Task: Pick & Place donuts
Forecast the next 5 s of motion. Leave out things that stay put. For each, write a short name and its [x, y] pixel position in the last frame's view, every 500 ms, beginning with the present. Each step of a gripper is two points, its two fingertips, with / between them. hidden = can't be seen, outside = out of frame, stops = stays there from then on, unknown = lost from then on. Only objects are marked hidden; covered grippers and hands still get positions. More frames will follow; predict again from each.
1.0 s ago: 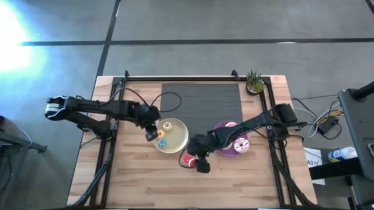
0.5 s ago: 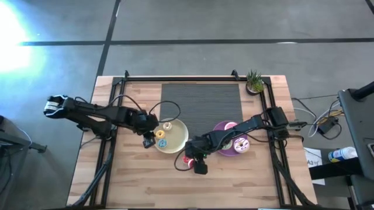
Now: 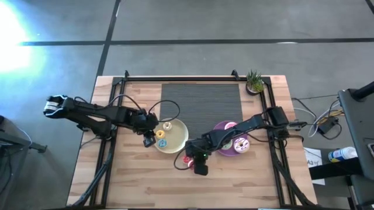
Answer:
small red donut: [192, 164] [186, 151] [180, 138] [177, 133] [178, 133] [178, 133] [178, 133] hidden hidden [178, 133] [178, 133]
small red sprinkled donut: [188, 159] [188, 159] [188, 159] [188, 159] [188, 159] [187, 159] [185, 160] [177, 150] [173, 146] stops
robot's left gripper: [154, 128]/[156, 133] [151, 129]/[153, 134] [147, 125]/[150, 130] [143, 119]/[146, 124] [142, 121]/[145, 126] [142, 121]/[145, 126] [142, 121]/[144, 126] [141, 121]/[144, 126] [141, 121]/[143, 126] [149, 134]/[151, 139] [147, 117]/[148, 121]
robot's right gripper: [195, 165]/[195, 164] [180, 133]/[180, 133] [178, 132]/[181, 128] [188, 144]/[188, 136] [187, 159]/[187, 152] [187, 160]/[188, 153] [187, 161]/[188, 159] [174, 142]/[174, 141] [176, 138]/[180, 132] [197, 142]/[201, 136] [234, 98]/[236, 92]

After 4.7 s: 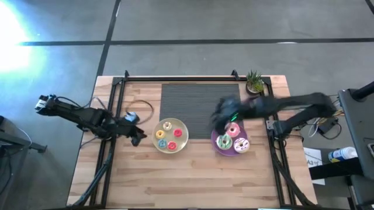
robot's left gripper: [145, 132]/[147, 136] [151, 119]/[152, 123] [146, 121]/[145, 126] [140, 117]/[140, 122] [141, 116]/[139, 120] [146, 122]/[145, 128] [147, 114]/[148, 120] stops
robot's right gripper: [209, 125]/[212, 119] [233, 112]/[235, 106] [234, 119]/[235, 114] [235, 123]/[236, 119] [235, 122]/[236, 118] [235, 122]/[236, 118] [235, 122]/[236, 118] [235, 122]/[236, 118] [235, 122]/[236, 118] [237, 129]/[236, 121] [237, 131]/[236, 124]

